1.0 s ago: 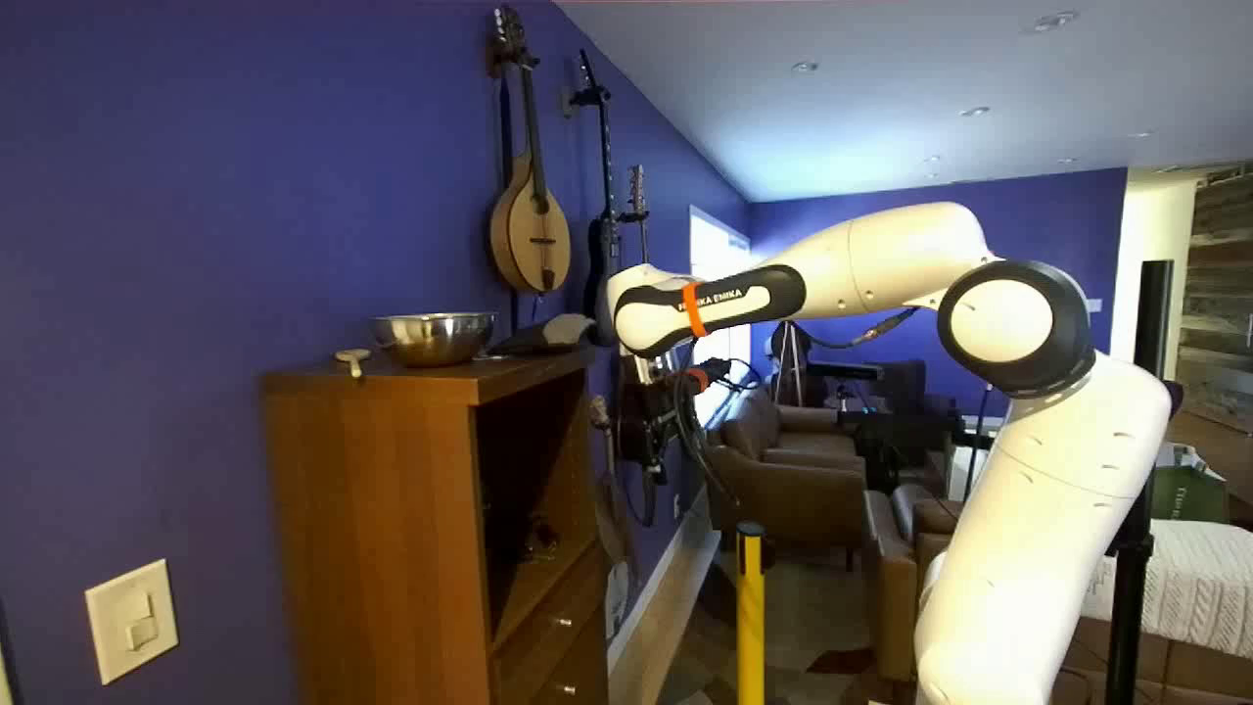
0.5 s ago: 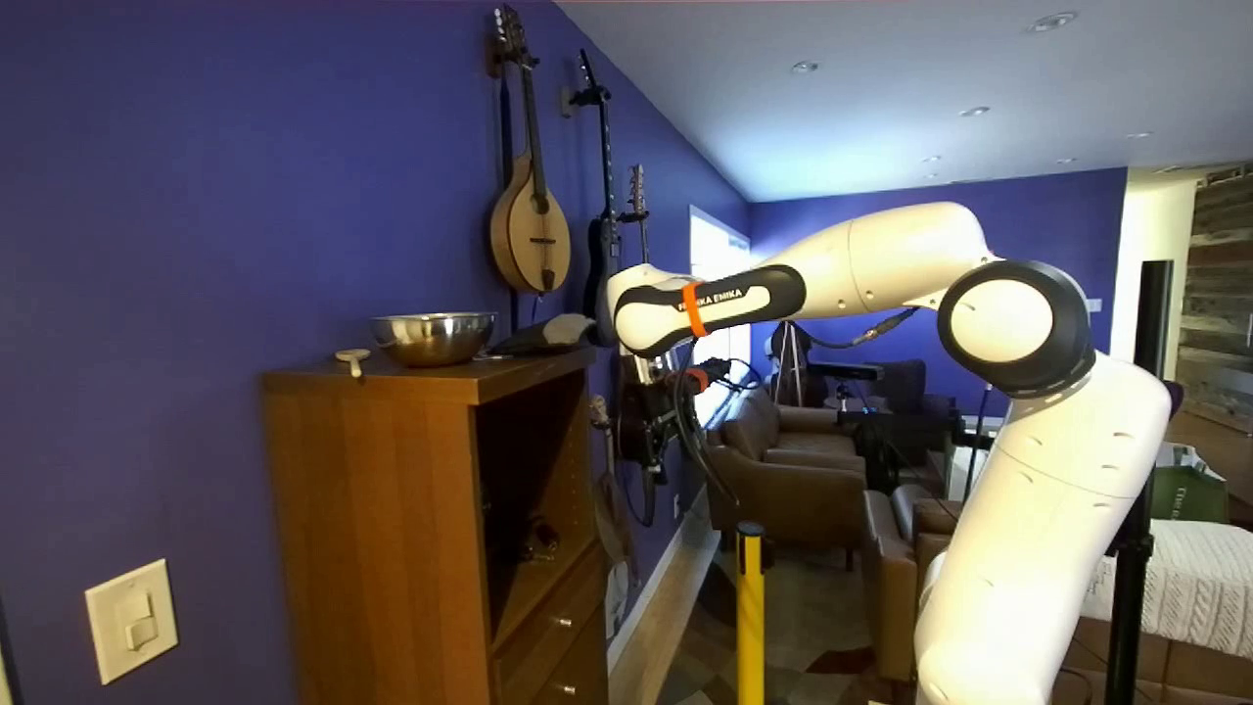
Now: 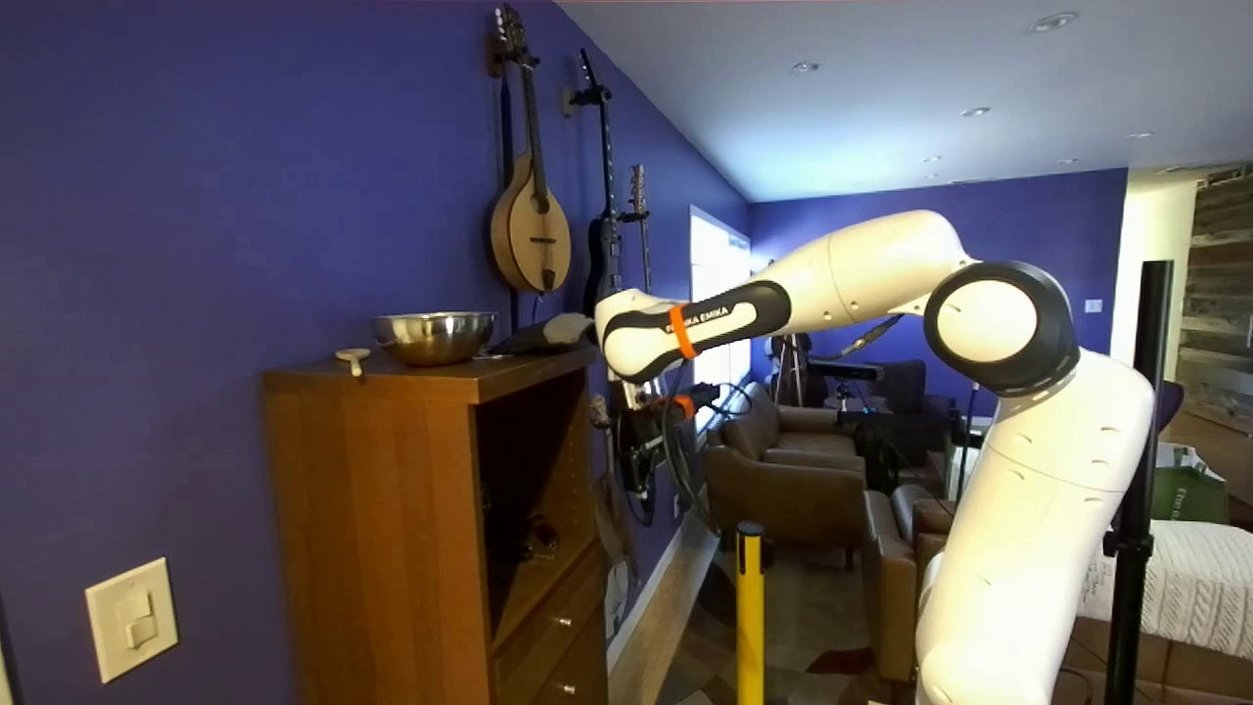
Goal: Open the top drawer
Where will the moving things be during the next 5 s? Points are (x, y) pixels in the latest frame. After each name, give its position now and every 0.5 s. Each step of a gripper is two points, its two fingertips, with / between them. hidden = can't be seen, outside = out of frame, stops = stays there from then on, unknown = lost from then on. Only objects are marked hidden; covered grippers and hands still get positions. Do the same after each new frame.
gripper: (682, 486)/(652, 508) (682, 572)/(649, 595) (680, 586)/(648, 607) (626, 629)/(595, 648) (586, 629)/(560, 656) (574, 614)/(557, 639) (571, 625)/(566, 634) (583, 627)/(580, 633) (604, 628)/(600, 635) (654, 609)/(641, 633) (659, 563)/(636, 587)

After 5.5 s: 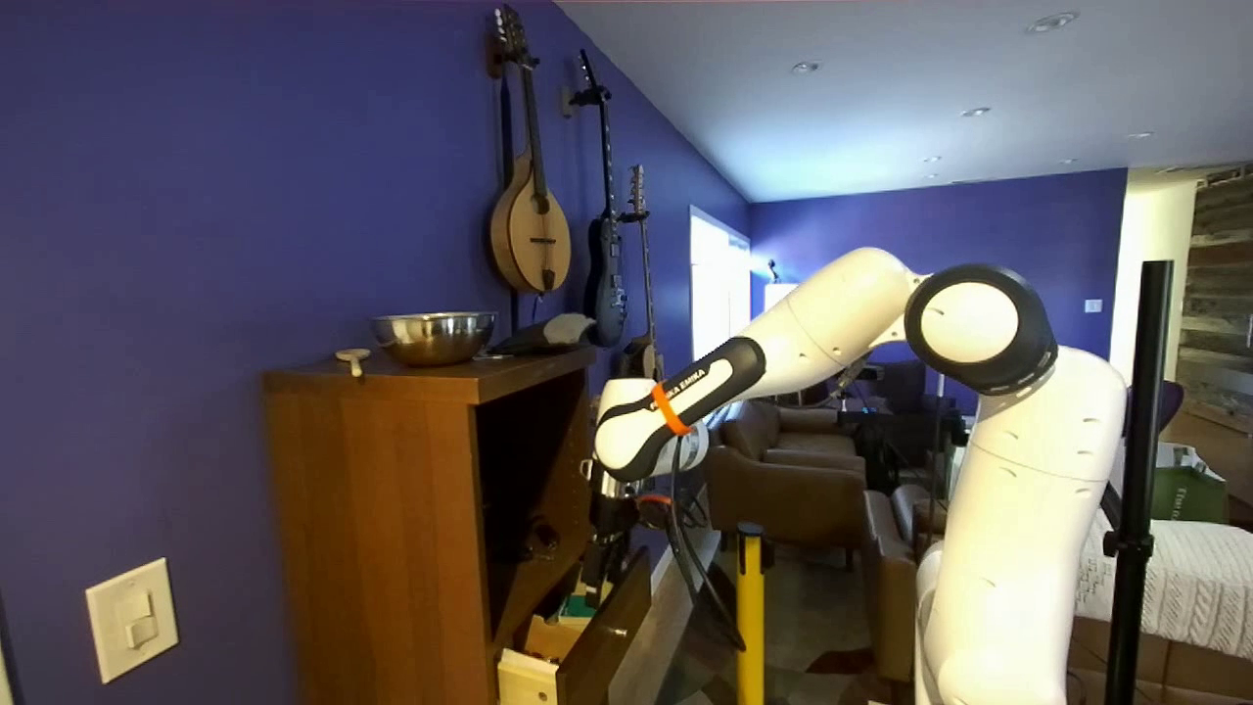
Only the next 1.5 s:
brown wooden drawer: (578, 638) (585, 641) (600, 642) (603, 642)
gripper: (613, 581)/(593, 603) (619, 599)/(599, 629) (651, 590)/(629, 620) (654, 551)/(631, 571)

